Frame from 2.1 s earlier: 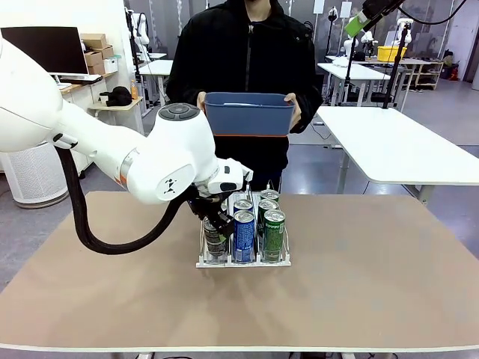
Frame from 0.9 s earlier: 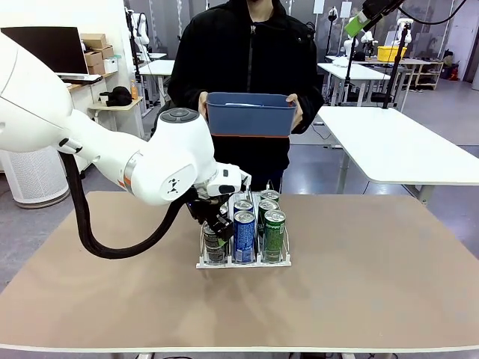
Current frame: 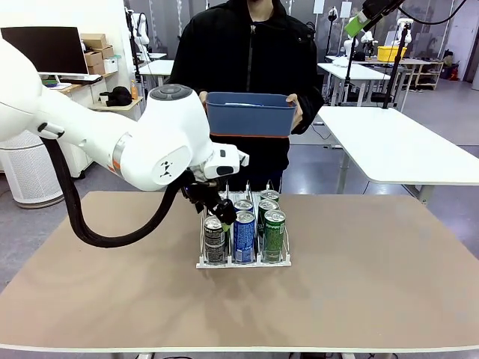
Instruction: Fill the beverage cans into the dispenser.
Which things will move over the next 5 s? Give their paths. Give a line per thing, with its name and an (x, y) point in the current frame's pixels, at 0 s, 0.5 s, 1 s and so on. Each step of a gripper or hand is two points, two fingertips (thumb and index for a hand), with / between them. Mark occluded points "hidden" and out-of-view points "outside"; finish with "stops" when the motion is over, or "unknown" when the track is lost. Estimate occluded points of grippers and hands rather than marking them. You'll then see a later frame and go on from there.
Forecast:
hand on the left: (207, 94)/(209, 125) (207, 95)/(209, 125) (207, 95)/(209, 126) (206, 95)/(208, 126) (206, 95)/(208, 126) (206, 95)/(208, 127) (206, 96)/(208, 129) (206, 96)/(208, 129) (205, 95)/(207, 129) (204, 94)/(207, 129) (226, 104)/(231, 113)
robot's left gripper: (226, 229)/(202, 212) (224, 228)/(200, 210) (225, 228)/(200, 210) (225, 228)/(200, 210) (225, 228)/(200, 210) (226, 224)/(201, 207) (176, 155)/(157, 140) (128, 70)/(115, 58) (120, 23)/(106, 14) (134, 30)/(119, 25) (131, 24)/(116, 18)

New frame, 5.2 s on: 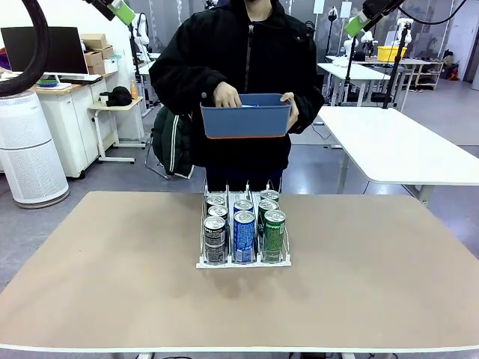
blue plastic bin: (245, 116) (244, 116) (248, 109) (250, 106) (251, 109) stops
blue beverage can: (240, 112) (241, 100) (203, 59) (168, 76) (173, 78) (170, 83) (167, 86) stops
hand on the left: (234, 108)/(241, 107) (236, 95)/(244, 103) (197, 62)/(205, 73) (185, 72)/(162, 89) (189, 75)/(167, 91) (186, 80)/(163, 95) (184, 83)/(160, 98) stops
hand on the right: (281, 100)/(288, 126) (280, 101)/(287, 128) (284, 97)/(289, 124) (284, 95)/(290, 122) (285, 97)/(291, 124) (287, 98)/(292, 125) stops
robot's left gripper: (131, 24)/(116, 18) (131, 24)/(115, 18) (131, 24)/(115, 18) (131, 24)/(115, 18) (131, 24)/(115, 18) (131, 24)/(115, 19) (131, 25)/(115, 19) (149, 46)/(128, 40) (151, 53)/(129, 42) (156, 61)/(134, 51) (163, 67)/(142, 58)

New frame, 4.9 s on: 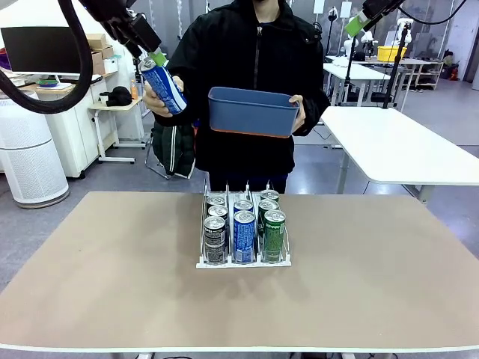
hand on the left: (182, 82)/(156, 98) (182, 82)/(157, 98) (181, 82)/(156, 99) (181, 84)/(156, 100) (181, 86)/(157, 101) (181, 86)/(156, 101) (180, 85)/(155, 101) (180, 85)/(155, 101) (180, 85)/(156, 101) (183, 83)/(148, 100) (185, 79)/(134, 98)
robot's left gripper: (162, 65)/(140, 57) (165, 73)/(144, 65) (169, 78)/(150, 70) (171, 84)/(151, 76) (166, 86)/(161, 84) (161, 87)/(161, 87) (164, 88)/(153, 81) stops

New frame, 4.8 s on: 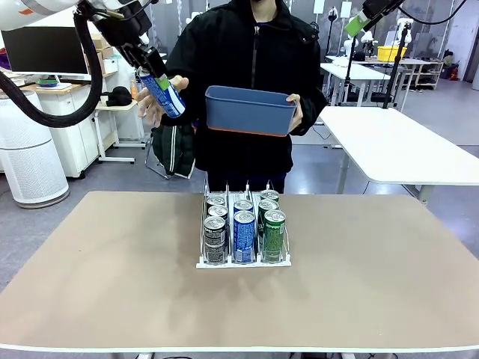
blue beverage can: (162, 91) (162, 91) (162, 91) (165, 95) (181, 113) (205, 139) (209, 146) (212, 150) (230, 174) (246, 202) (246, 218)
hand on the left: (187, 81)/(137, 99) (183, 79)/(134, 98) (182, 81)/(136, 101) (191, 86)/(175, 115) (202, 91)/(205, 124) (205, 92)/(207, 125) (206, 93)/(208, 125) (208, 93)/(210, 126) outside outside outside
robot's left gripper: (165, 88)/(154, 82) (165, 89)/(154, 82) (165, 89)/(154, 82) (166, 90)/(154, 84) (185, 106)/(171, 100) (213, 137)/(200, 129) (215, 144)/(202, 137) (217, 147)/(204, 139) (249, 175)/(233, 165) (258, 204)/(242, 191) (256, 220)/(241, 208)

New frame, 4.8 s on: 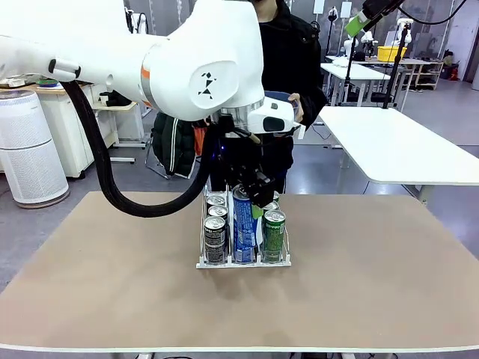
blue beverage can: (247, 216) (245, 220) (245, 224) (246, 229) (246, 229) (245, 227) (244, 225) (242, 229) (245, 236) stops
blue beverage can: (243, 236) (243, 236) (243, 236) (243, 235) (244, 232) (244, 228) stops
robot's left gripper: (257, 217)/(242, 204) (255, 221)/(240, 208) (255, 226)/(239, 213) (259, 227)/(242, 215) (256, 233)/(240, 220) (254, 233)/(238, 220) (256, 225)/(239, 214) (252, 230)/(236, 219) (255, 238)/(239, 227) (255, 239)/(239, 227) (260, 232)/(234, 215)

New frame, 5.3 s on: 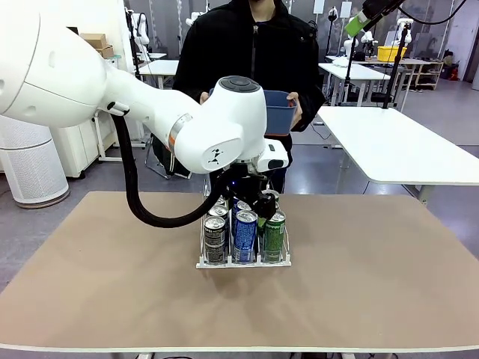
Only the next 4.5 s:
robot's left gripper: (260, 225)/(232, 209) (264, 220)/(235, 203) (263, 221)/(235, 204) (264, 219)/(235, 203) (239, 179)/(212, 162) (179, 123)/(159, 107) (145, 68)/(126, 56) (147, 68)/(128, 55) (143, 62)/(123, 49) (130, 45)/(112, 34)

